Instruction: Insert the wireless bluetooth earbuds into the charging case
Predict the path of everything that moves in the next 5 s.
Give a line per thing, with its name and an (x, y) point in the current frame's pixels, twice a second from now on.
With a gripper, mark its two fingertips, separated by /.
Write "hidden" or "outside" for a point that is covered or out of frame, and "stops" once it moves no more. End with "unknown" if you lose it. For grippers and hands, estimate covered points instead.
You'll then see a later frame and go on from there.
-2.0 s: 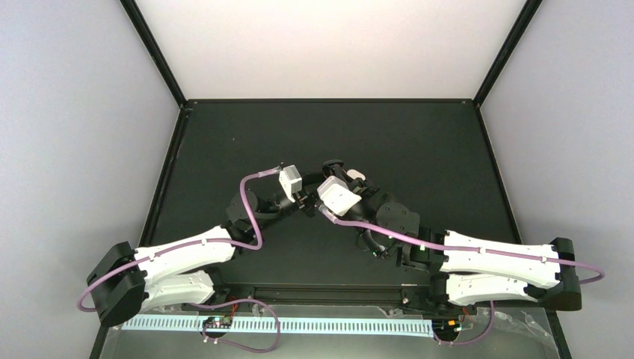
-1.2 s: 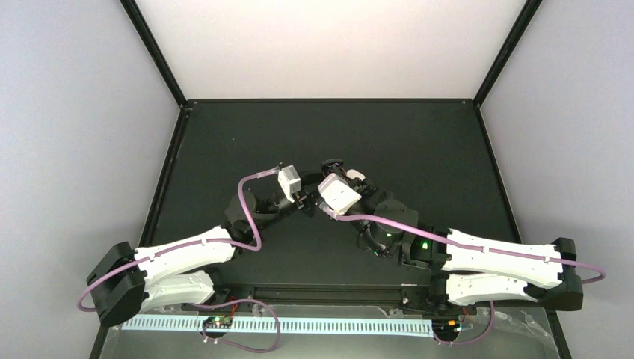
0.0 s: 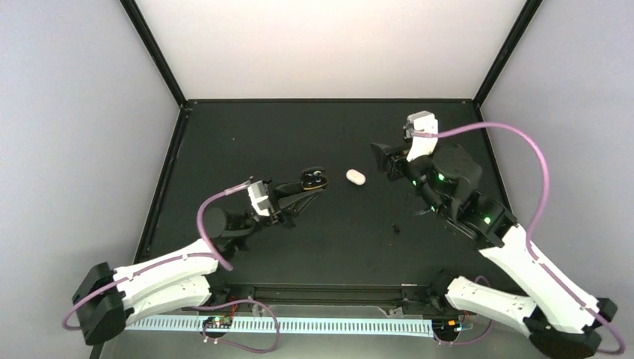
black charging case: (314, 178) (281, 201) (280, 208) stops
left gripper: (314, 182)/(319, 191) (282, 203)/(286, 213) (281, 209)/(285, 219) stops
right gripper: (373, 143)/(371, 147) (389, 226)/(380, 227) (397, 229)/(390, 227) (397, 230)/(389, 227) (397, 230)/(389, 225) (397, 230)/(388, 225) (380, 222)/(370, 221) (388, 234)/(378, 232) (384, 232)/(374, 230) (352, 232)/(344, 228) (341, 238)/(332, 232)

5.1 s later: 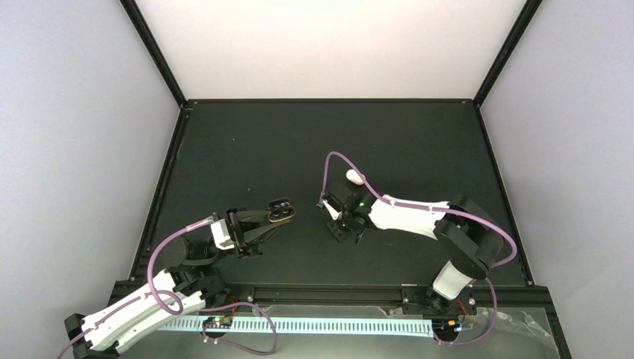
black charging case: (281, 209) (283, 209) (283, 209) (283, 209) (284, 209) (285, 209) (287, 208) (288, 208) (289, 208) (291, 206) (300, 196)
left gripper: (282, 210)/(286, 221) (284, 210)/(288, 220) (284, 210)/(288, 220) (284, 210)/(288, 220) (285, 210)/(289, 220) (286, 210)/(290, 220) (288, 209)/(292, 219) (289, 209)/(293, 219) (290, 209)/(294, 218) (292, 207)/(296, 217) (301, 199)/(305, 209)
right gripper: (341, 240)/(332, 233) (343, 244)/(335, 235) (331, 239)/(325, 231) (342, 235)/(338, 228) (349, 230)/(345, 224) (353, 224)/(349, 219) (357, 219)/(352, 213) (360, 213)/(356, 208) (364, 208)/(359, 203) (368, 203)/(364, 198) (375, 204)/(370, 198)

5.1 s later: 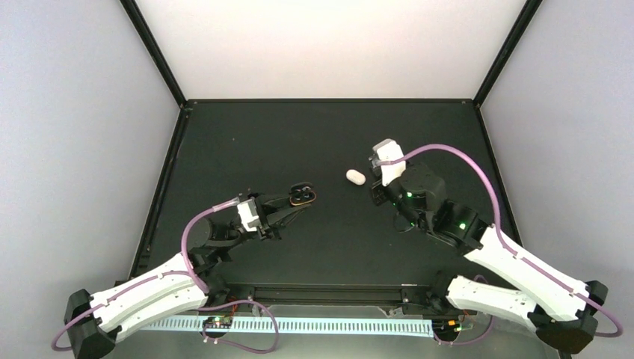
black charging case: (302, 193) (291, 199) (285, 204) (287, 205) (289, 205) (288, 206) (286, 208) (285, 208) (284, 208) (285, 208) (289, 206)
black earbud: hidden hidden (401, 197) (401, 197) (401, 197) (401, 197) (401, 197) (400, 197) (399, 197) (395, 196) (375, 191)
left gripper: (303, 196)/(307, 206) (292, 201)/(296, 210) (286, 206)/(290, 215) (289, 207)/(292, 216) (290, 207)/(294, 216) (289, 208)/(293, 217) (287, 209)/(291, 219) (286, 210)/(290, 219) (285, 210)/(289, 219) (286, 210)/(290, 219) (290, 207)/(294, 217)
right gripper: (376, 204)/(371, 197) (385, 195)/(379, 189) (402, 180)/(394, 175) (401, 188)/(393, 182) (402, 190)/(394, 184) (402, 191)/(394, 184) (402, 193)/(393, 185) (400, 193)/(392, 185) (399, 193)/(390, 186) (396, 190)/(388, 185) (381, 178)/(375, 172)

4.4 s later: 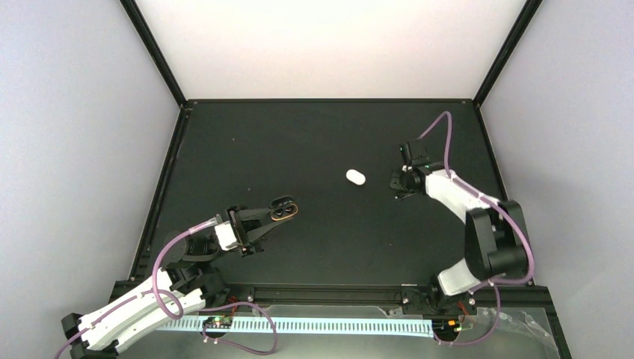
black earbud: (398, 196) (378, 192) (370, 186) (371, 186) (371, 186) (371, 186) (371, 187) (370, 192) (368, 197) stops
right gripper: (398, 192)/(390, 186) (383, 180)/(377, 174) (371, 186)/(364, 181) (372, 187)/(364, 183) (372, 188)/(365, 184) (372, 188)/(365, 184) (372, 189)/(365, 184) (371, 193)/(363, 188) stops

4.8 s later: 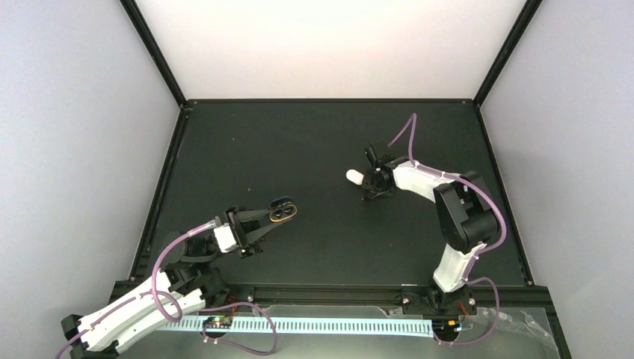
black earbud: (367, 197) (364, 201) (361, 205) (359, 206) (359, 207) (363, 210) (371, 217) stops
right gripper: (371, 196)/(363, 190) (364, 197)/(355, 193) (358, 198)/(348, 195) (358, 199)/(349, 195) (359, 200)/(349, 195) (363, 205)/(354, 199) (367, 207)/(357, 201) (367, 209)/(357, 203) (381, 226)/(371, 222) (369, 218)/(360, 214) (367, 208)/(357, 206)

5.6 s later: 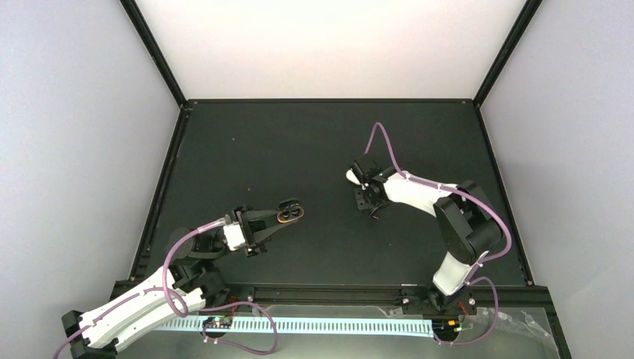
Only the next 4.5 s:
black charging case: (290, 211) (290, 211) (289, 211) (288, 211) (288, 211) (287, 210) (285, 207) (287, 195) (295, 190) (303, 188)
black earbud: (374, 216) (373, 217) (371, 218) (371, 218) (371, 218) hidden hidden (355, 153) (333, 183) (325, 183)
left gripper: (291, 211)/(295, 221) (291, 211)/(295, 221) (290, 211)/(294, 222) (289, 211)/(293, 222) (289, 211)/(293, 222) (288, 210)/(292, 221) (286, 208)/(290, 218) (288, 197)/(292, 207) (296, 192)/(300, 203) (304, 190)/(308, 200)
right gripper: (368, 210)/(359, 209) (369, 214)/(358, 212) (369, 216)/(357, 211) (369, 215)/(359, 210) (370, 215)/(360, 211) (367, 195)/(360, 194) (360, 159)/(359, 164) (356, 148)/(354, 155) (332, 178)/(331, 186) (324, 179)/(323, 186)

